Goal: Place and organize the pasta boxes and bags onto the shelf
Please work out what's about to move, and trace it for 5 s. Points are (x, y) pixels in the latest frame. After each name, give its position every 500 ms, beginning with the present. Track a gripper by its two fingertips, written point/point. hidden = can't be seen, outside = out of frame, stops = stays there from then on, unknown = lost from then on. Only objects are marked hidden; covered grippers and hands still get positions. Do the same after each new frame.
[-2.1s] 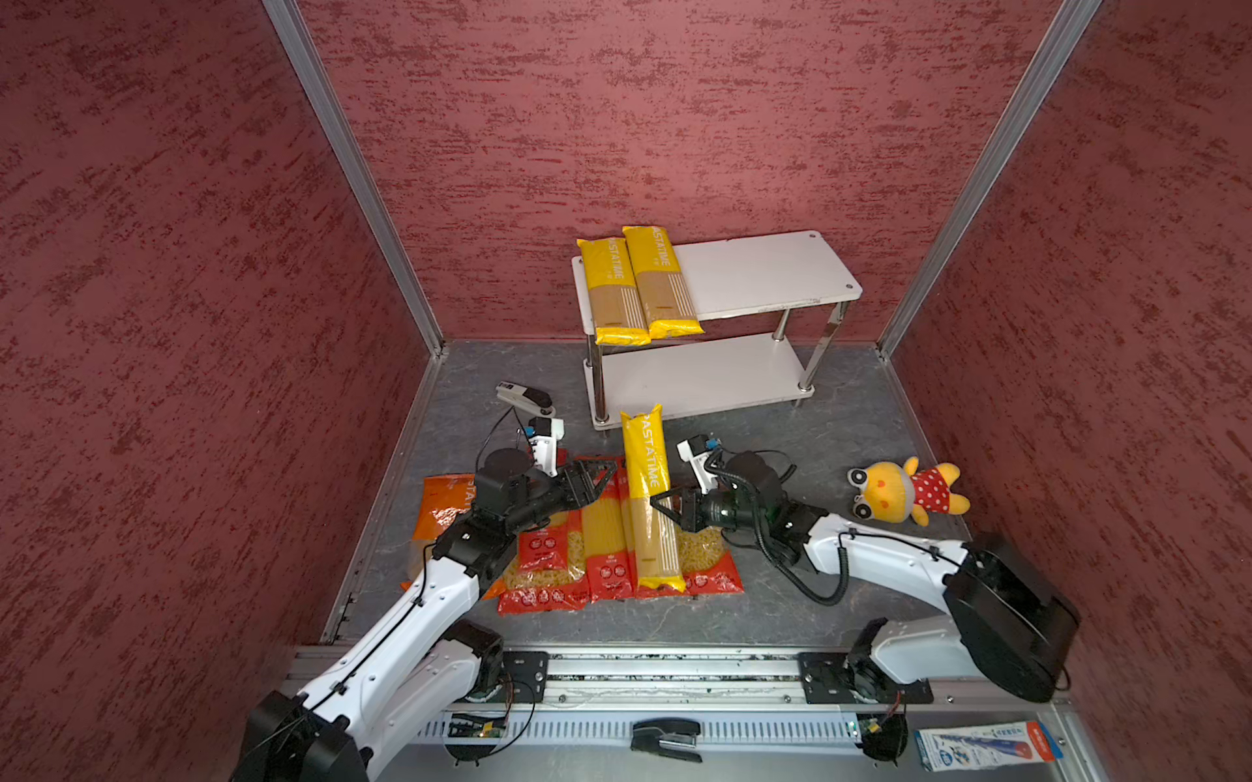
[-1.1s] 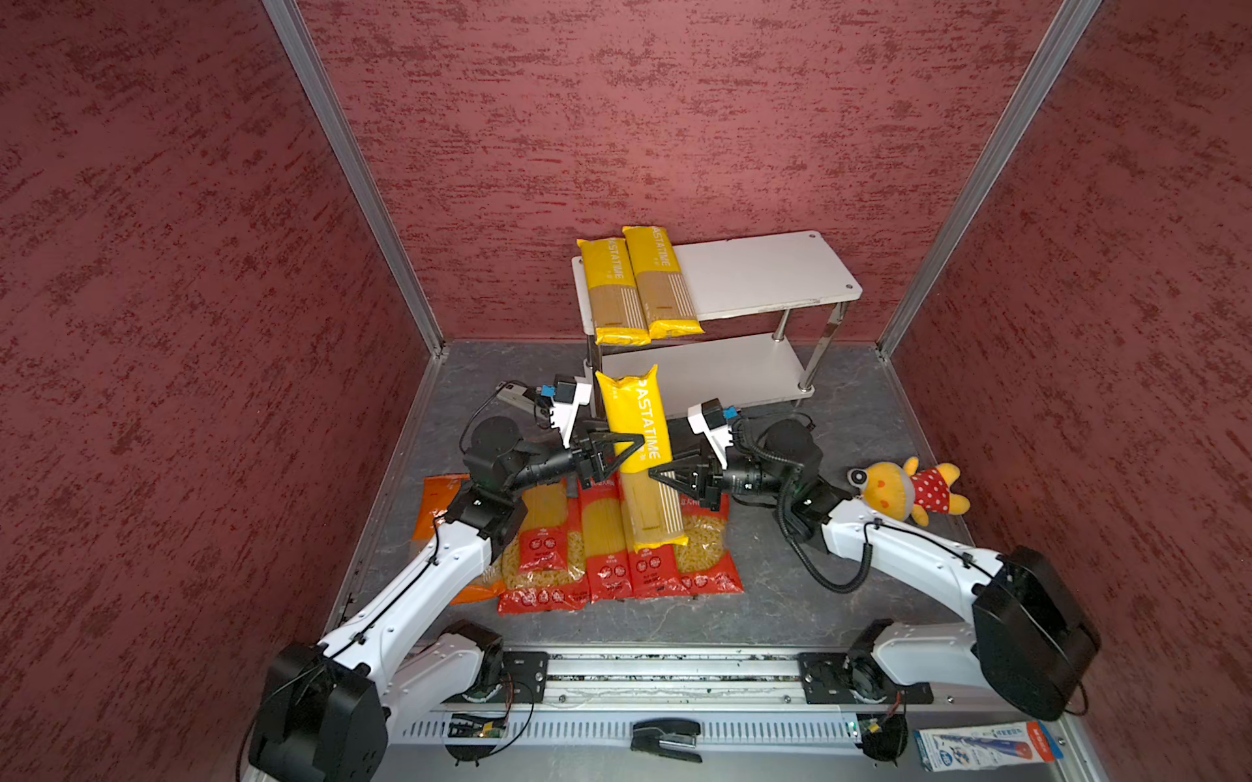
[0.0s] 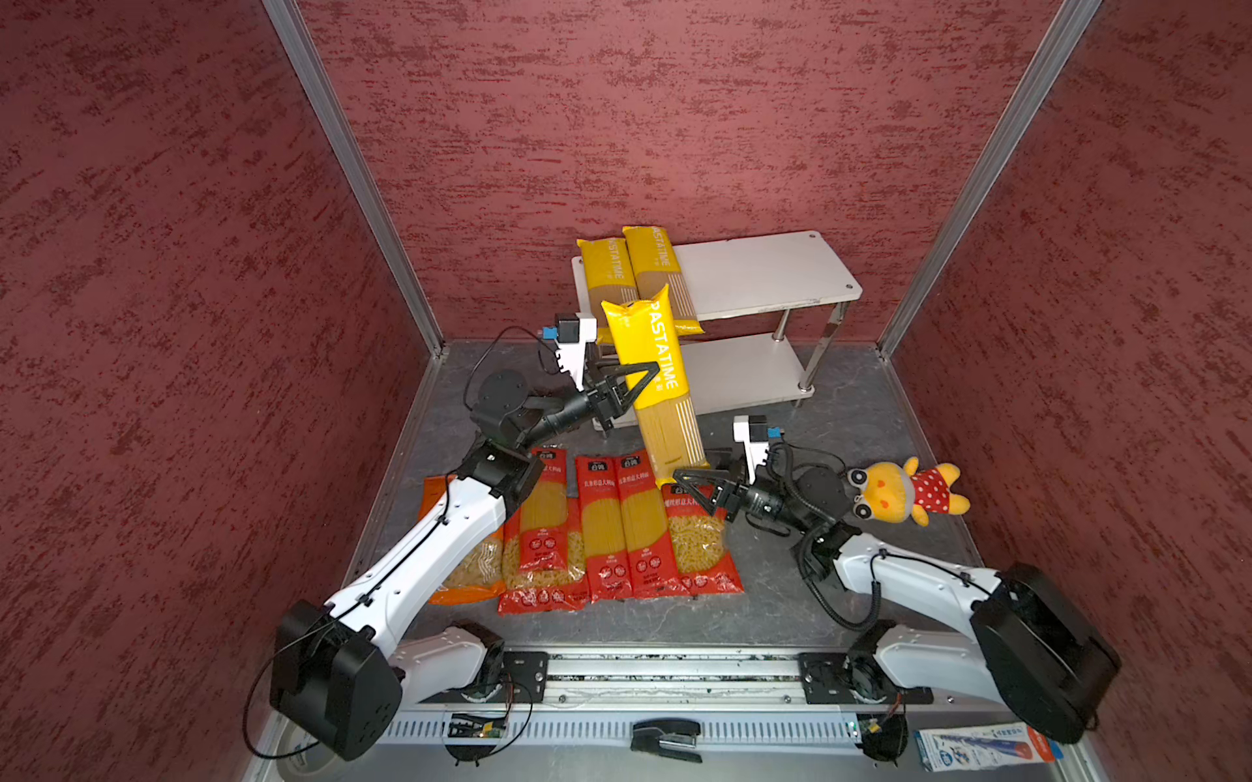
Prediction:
yellow spaghetti bag: (655, 385) (663, 377) (673, 332) (702, 285) (716, 265) (710, 280) stops
robot's left gripper: (653, 361)/(656, 365) (659, 349)/(663, 352) (631, 309)/(646, 317) (609, 361)/(627, 366) (613, 397)/(632, 400) (621, 402)/(641, 406) (640, 416)/(659, 420) (639, 415)/(659, 420) (637, 417)/(658, 422) (622, 455)/(644, 458) (602, 502)/(628, 497)
robot's right gripper: (674, 472)/(680, 455) (677, 451)/(677, 446) (686, 406)/(687, 403) (743, 306)/(745, 309) (725, 311)/(726, 318) (732, 314)/(733, 330) (735, 317)/(735, 331) (722, 318)/(722, 324) (720, 312)/(721, 324) (730, 372)/(733, 386) (668, 486)/(681, 494)

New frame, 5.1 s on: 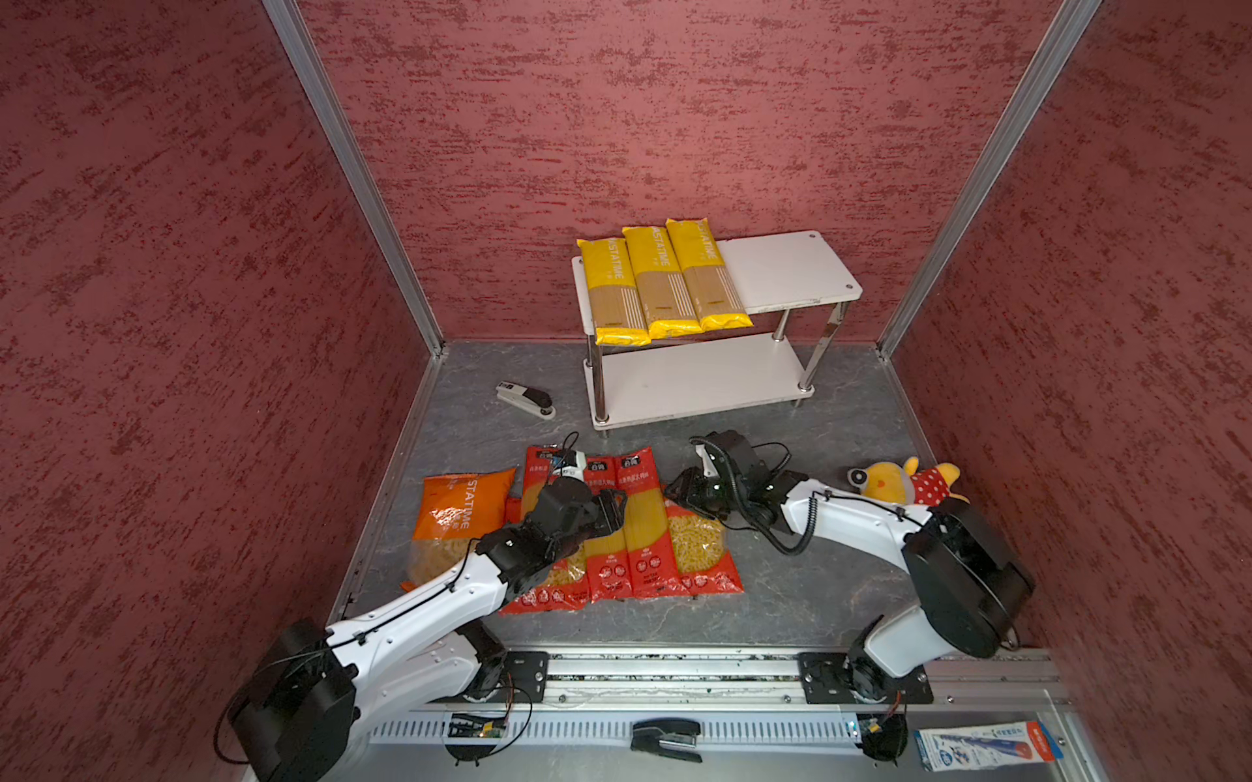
red spaghetti bag: (648, 522) (648, 522) (647, 522) (651, 519) (665, 500) (680, 443) (674, 417) (672, 418) (665, 402) (653, 373) (669, 350)
robot's left gripper: (599, 502)/(625, 496) (597, 508)/(623, 500) (598, 508)/(625, 500) (588, 497)/(618, 488) (585, 462)/(615, 456) (626, 442)/(646, 453) (664, 438)/(677, 455) (679, 446)/(684, 454) (677, 437)/(682, 442) (665, 392)/(670, 395) (681, 374)/(686, 377)
robot's right gripper: (665, 493)/(678, 499) (649, 491)/(664, 496) (642, 496)/(655, 500) (648, 498)/(651, 498) (663, 478)/(665, 477) (686, 436)/(687, 434) (681, 412)/(682, 410) (681, 412)/(681, 410) (691, 413)/(697, 398) (704, 434)/(717, 424) (701, 428)/(708, 422)

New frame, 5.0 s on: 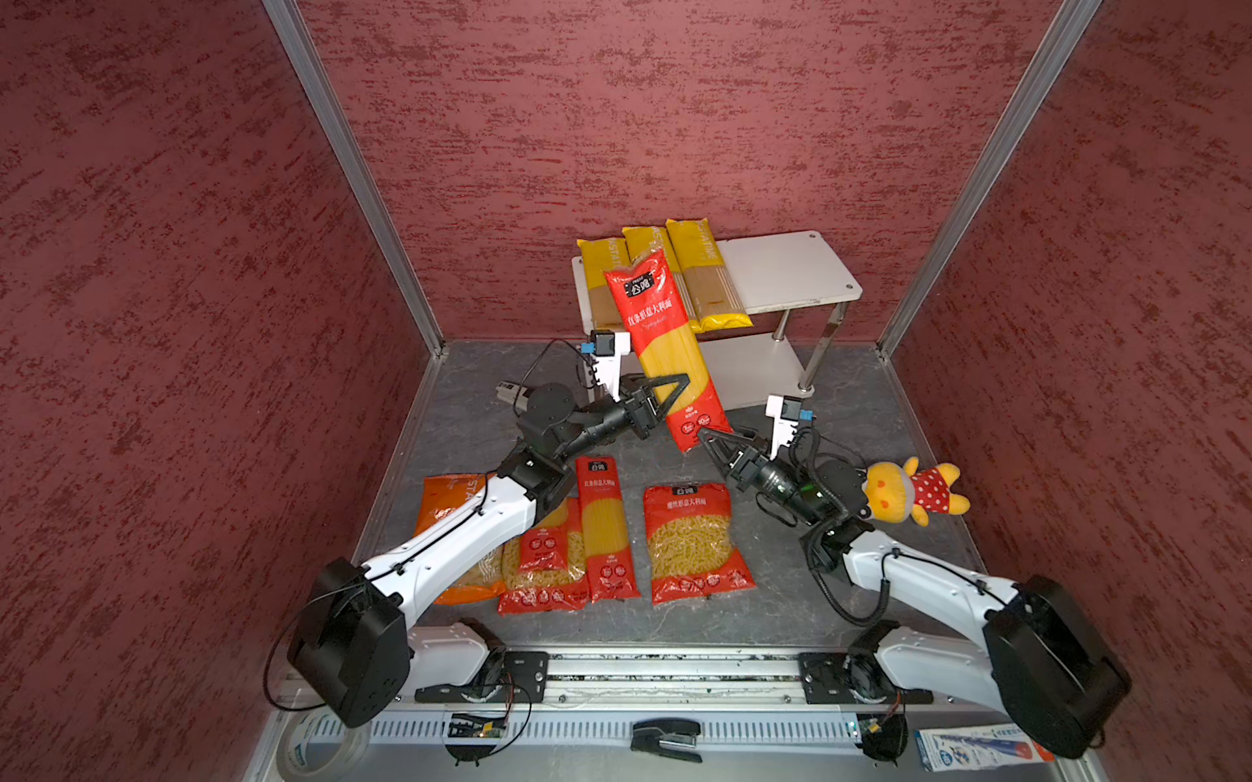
red spaghetti bag: (669, 350) (673, 338) (671, 332) (662, 316) (680, 283) (727, 261) (775, 266) (755, 264) stops
robot's left gripper: (681, 374)/(686, 377) (687, 360)/(691, 363) (680, 348)/(688, 350) (668, 332)/(682, 335) (666, 330)/(681, 334) (654, 354)/(670, 361) (641, 403)/(659, 408) (640, 409)/(659, 415) (639, 413)/(659, 418) (629, 420)/(651, 425) (573, 474)/(603, 467)
robot's right gripper: (701, 428)/(708, 422) (709, 412)/(709, 409) (710, 406)/(709, 404) (713, 378)/(712, 377) (730, 347)/(728, 346) (775, 311)/(774, 312) (795, 299)/(794, 303) (777, 298)/(776, 301) (765, 297)/(763, 303) (776, 314)/(772, 332) (696, 423)/(704, 434)

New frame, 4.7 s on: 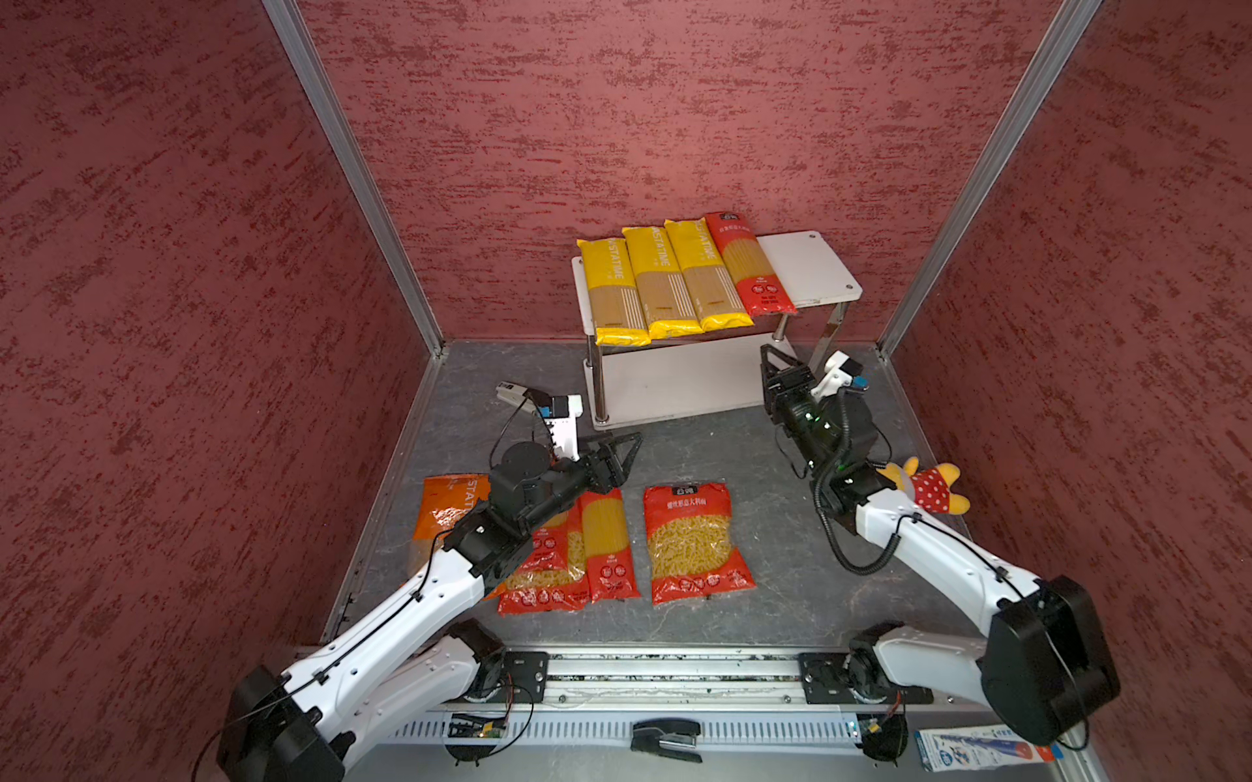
red spaghetti bag: (606, 528) (606, 528) (606, 528) (606, 528) (614, 524) (635, 501) (655, 457) (657, 433) (650, 430) (651, 423) (648, 397)
robot's left gripper: (613, 436)/(639, 437) (560, 490)/(590, 480) (573, 499)/(601, 488) (576, 497)/(603, 485) (575, 493)/(602, 482) (581, 471)/(607, 466) (608, 458)/(628, 465) (642, 441)/(656, 456) (661, 435)/(664, 445) (663, 440)/(666, 446) (649, 395)/(654, 398)
robot's right gripper: (762, 348)/(762, 364) (656, 459)/(668, 467) (615, 486)/(629, 491) (611, 494)/(622, 498) (619, 494)/(620, 494) (632, 467)/(633, 467) (658, 439)/(658, 438) (658, 407)/(659, 407) (661, 408)/(661, 407) (683, 398)/(687, 389) (713, 417)/(724, 410)

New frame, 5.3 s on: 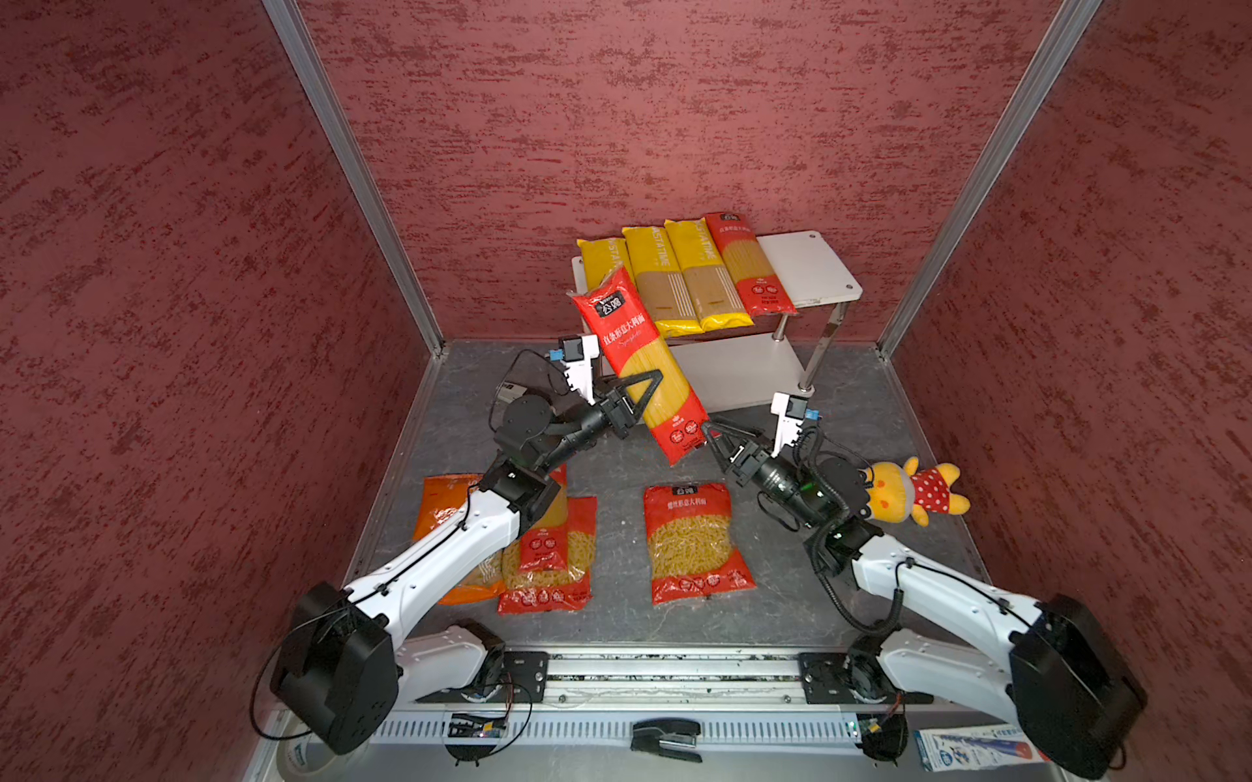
red spaghetti bag: (642, 366) (655, 362) (655, 359) (656, 357) (659, 356) (656, 338) (674, 304) (747, 261) (836, 235) (817, 245) (799, 256)
robot's left gripper: (654, 371)/(659, 373) (666, 367)/(671, 369) (664, 362)/(668, 362) (665, 359)/(669, 360) (663, 358)/(667, 358) (659, 346)/(668, 346) (654, 340)/(663, 341) (636, 364)/(648, 369) (622, 423)/(639, 426) (627, 430)/(646, 434) (629, 431)/(649, 435)
robot's right gripper: (704, 423)/(714, 420) (697, 420)/(700, 417) (699, 415)/(699, 412) (695, 418)/(696, 414) (696, 415)/(696, 413) (697, 400)/(696, 398) (709, 362)/(708, 361) (774, 309)/(774, 312) (844, 269)/(843, 275) (817, 286)/(815, 293) (811, 288)/(808, 295)

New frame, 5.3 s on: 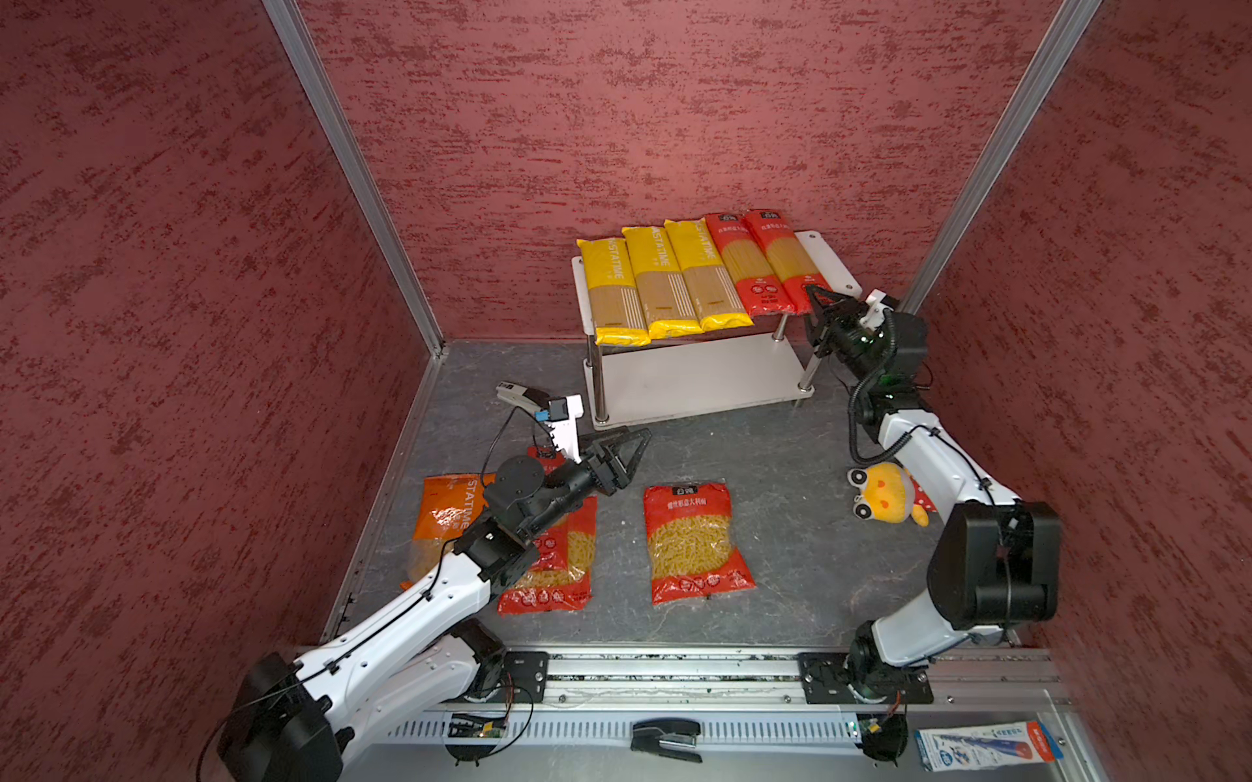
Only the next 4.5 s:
red spaghetti bag: (544, 508) (544, 508) (544, 508) (544, 508) (548, 507) (554, 507) (574, 508) (607, 495) (632, 462) (657, 428)
robot's left gripper: (629, 429)/(649, 433) (627, 429)/(647, 433) (583, 443)/(610, 438) (517, 510)/(542, 490) (527, 517)/(548, 498) (528, 517)/(548, 499) (530, 503)/(550, 486) (561, 463)/(579, 458) (619, 459)/(635, 467) (649, 441)/(658, 455)
robot's right gripper: (809, 286)/(804, 299) (806, 300)/(797, 323) (750, 370)/(750, 389) (632, 473)/(645, 485) (564, 479)/(579, 489) (551, 484)/(560, 491) (568, 485)/(571, 488) (624, 467)/(626, 466) (665, 417)/(667, 415) (663, 416)/(664, 412)

